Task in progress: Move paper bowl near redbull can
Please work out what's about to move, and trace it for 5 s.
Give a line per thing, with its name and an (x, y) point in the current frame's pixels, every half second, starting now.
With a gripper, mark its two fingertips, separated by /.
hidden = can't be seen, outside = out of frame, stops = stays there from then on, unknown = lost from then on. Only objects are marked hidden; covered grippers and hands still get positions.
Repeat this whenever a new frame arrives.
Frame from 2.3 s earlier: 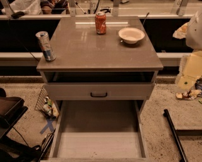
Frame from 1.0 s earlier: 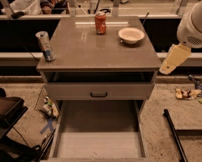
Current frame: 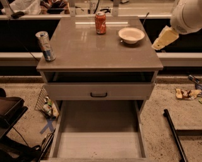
white paper bowl: (132, 35) (132, 35) (132, 35) (132, 35) (132, 35) (132, 35) (132, 35) (132, 35) (132, 35) (132, 34) (133, 31)
robot gripper with yellow fingers: (177, 2)/(154, 48) (167, 1)/(144, 48) (157, 1)/(135, 48) (149, 7)/(130, 51) (142, 9)/(126, 51) (136, 9)/(123, 49) (135, 7)/(124, 46) (134, 6)/(125, 45) (136, 12)/(128, 46) (134, 26)/(131, 42) (132, 33)/(131, 38)

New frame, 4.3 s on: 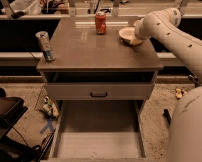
white paper bowl: (132, 35) (132, 32) (132, 28) (132, 24) (132, 20) (120, 21) (107, 22) (94, 23) (92, 27) (85, 35) (78, 42)
robot gripper with yellow fingers: (134, 24)/(131, 44) (133, 31)/(131, 39) (132, 31)/(132, 36) (132, 28)/(132, 34) (133, 25)/(132, 32) (122, 28)/(122, 34) (110, 29)/(111, 35) (99, 30)/(101, 36) (98, 32)/(100, 39) (91, 38)/(94, 44) (84, 44)/(87, 49)

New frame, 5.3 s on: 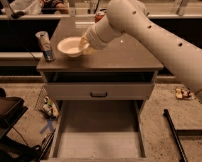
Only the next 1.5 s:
white paper bowl: (73, 47) (73, 48) (74, 52) (76, 56)
robot gripper with yellow fingers: (79, 48)/(83, 53) (79, 49)/(82, 54) (75, 46)/(85, 59) (72, 42)/(88, 63)

